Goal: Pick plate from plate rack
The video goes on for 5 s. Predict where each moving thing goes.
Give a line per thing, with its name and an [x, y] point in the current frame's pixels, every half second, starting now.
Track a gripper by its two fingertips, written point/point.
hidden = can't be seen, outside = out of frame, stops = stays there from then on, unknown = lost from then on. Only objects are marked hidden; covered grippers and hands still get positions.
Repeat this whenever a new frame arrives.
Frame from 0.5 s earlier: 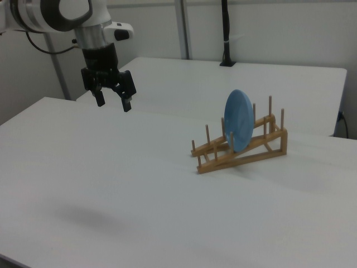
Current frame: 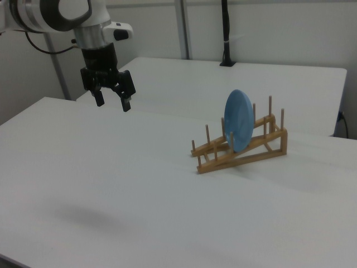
blue plate: [239, 121] [239, 121] [239, 121] [239, 121] [239, 121] [239, 121] [239, 115] [240, 100] [238, 88] [205, 94] [172, 130]
black two-finger gripper: [100, 106]/[127, 111] [130, 103]/[156, 108] [159, 100]/[186, 105] [190, 102]/[214, 105] [225, 110]/[241, 110] [242, 114]/[251, 113] [248, 110]/[252, 109] [253, 98]/[257, 97] [255, 88]/[258, 86] [222, 100]/[225, 99] [194, 131]/[197, 130]

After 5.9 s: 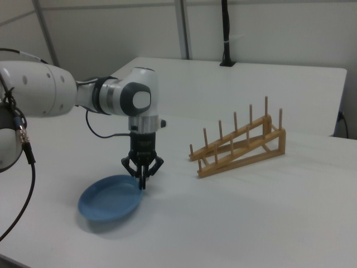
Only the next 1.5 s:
black two-finger gripper: [141, 189]/[144, 189] [127, 160]/[146, 159] [111, 129]/[139, 129] [95, 103]/[120, 106]

